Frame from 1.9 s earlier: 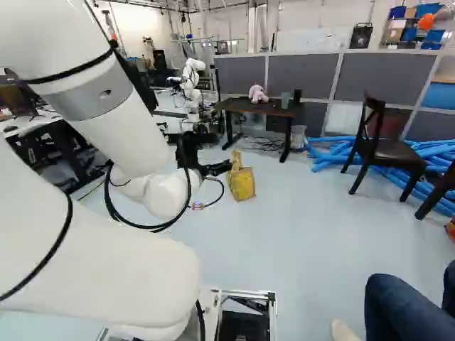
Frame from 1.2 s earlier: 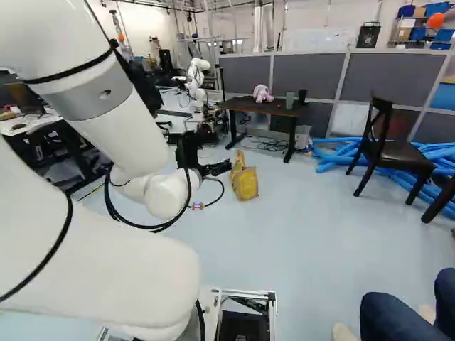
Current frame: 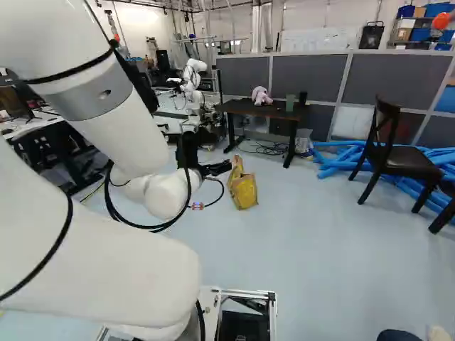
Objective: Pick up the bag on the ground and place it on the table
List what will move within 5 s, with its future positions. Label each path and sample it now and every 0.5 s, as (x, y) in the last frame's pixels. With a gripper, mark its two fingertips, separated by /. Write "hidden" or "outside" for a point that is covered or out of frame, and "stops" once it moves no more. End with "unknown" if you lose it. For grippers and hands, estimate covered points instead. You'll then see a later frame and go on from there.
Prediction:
burlap tote bag with yellow print: (242, 188) (241, 193) (227, 200) (226, 208) (223, 218) (221, 226) (218, 236) (215, 247) (214, 251) stops

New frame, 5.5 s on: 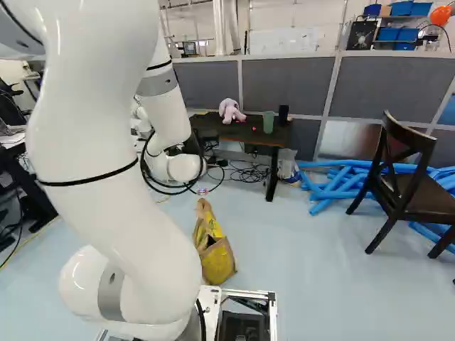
black robot gripper: (178, 166)/(226, 163) (179, 171)/(223, 167) (180, 175)/(220, 170) (181, 180)/(218, 175) (183, 188)/(217, 181) (185, 194)/(216, 185) (187, 200)/(216, 189) (189, 207)/(215, 193) (189, 213)/(215, 200) (190, 219)/(216, 207) (191, 225)/(217, 213)

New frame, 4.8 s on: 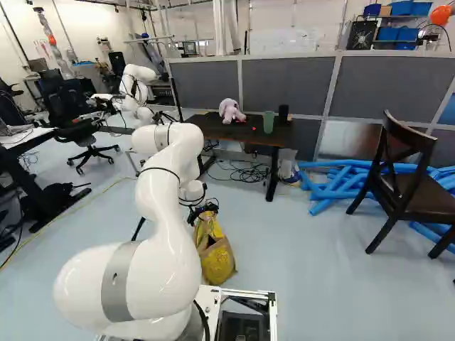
black robot gripper: (191, 223)/(217, 210) (192, 228)/(217, 216) (193, 231)/(218, 219) (198, 230)/(214, 223) (203, 229)/(208, 227) (202, 227)/(207, 226) (202, 225)/(206, 224) (200, 223)/(204, 222) (199, 222)/(203, 220) stops

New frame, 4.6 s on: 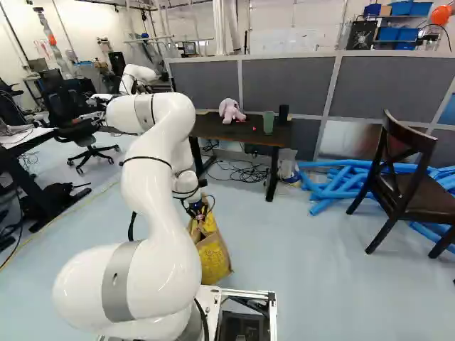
burlap tote bag with yellow print: (207, 249) (206, 249) (205, 247) (204, 245) (203, 243) (205, 239) (205, 235) (204, 230) (203, 224) (202, 218) (201, 212)
black robot gripper: (197, 221)/(201, 220) (196, 220)/(200, 218) (195, 217)/(199, 215) (194, 215)/(198, 213) (193, 212)/(197, 210) (196, 205)/(200, 204) (198, 199)/(202, 198) (198, 193)/(203, 192) (198, 186)/(202, 185) (197, 180)/(201, 178) (196, 174)/(200, 172)

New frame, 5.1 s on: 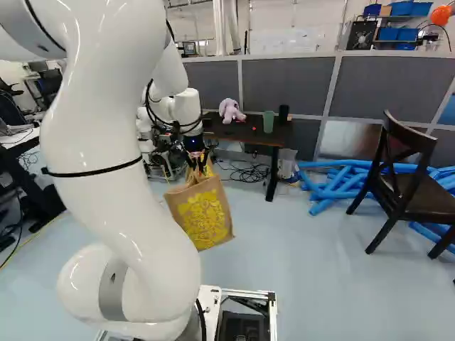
burlap tote bag with yellow print: (200, 210) (201, 205) (202, 199) (201, 193) (201, 188) (201, 182) (198, 174) (195, 165) (193, 159) stops
black robot gripper: (196, 172)/(200, 170) (195, 166)/(200, 164) (195, 159)/(200, 158) (194, 152)/(199, 151) (193, 144)/(198, 143) (191, 137)/(196, 135) (190, 126)/(195, 125) (187, 114)/(193, 112) (185, 106)/(191, 105) stops

